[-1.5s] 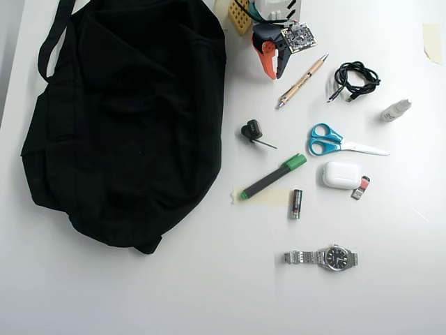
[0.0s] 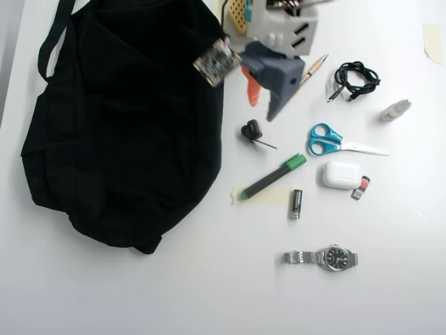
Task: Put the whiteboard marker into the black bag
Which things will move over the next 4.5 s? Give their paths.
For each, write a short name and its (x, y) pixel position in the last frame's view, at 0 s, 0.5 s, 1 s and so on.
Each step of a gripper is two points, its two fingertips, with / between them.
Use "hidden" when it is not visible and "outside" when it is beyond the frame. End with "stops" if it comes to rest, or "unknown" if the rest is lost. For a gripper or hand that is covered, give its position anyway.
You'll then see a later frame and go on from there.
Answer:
green and black whiteboard marker: (274, 177) (274, 177) (274, 177) (274, 177) (282, 195) (225, 170) (168, 144) (133, 129) stops
gripper: (268, 121)/(255, 114) (296, 148)/(269, 136) (304, 171)/(278, 159) (292, 185)/(270, 173) (291, 194)/(287, 192) (270, 188)/(266, 186) (173, 143)/(169, 140) (154, 98)/(138, 86) (251, 87)/(245, 85) (279, 82)/(279, 82)

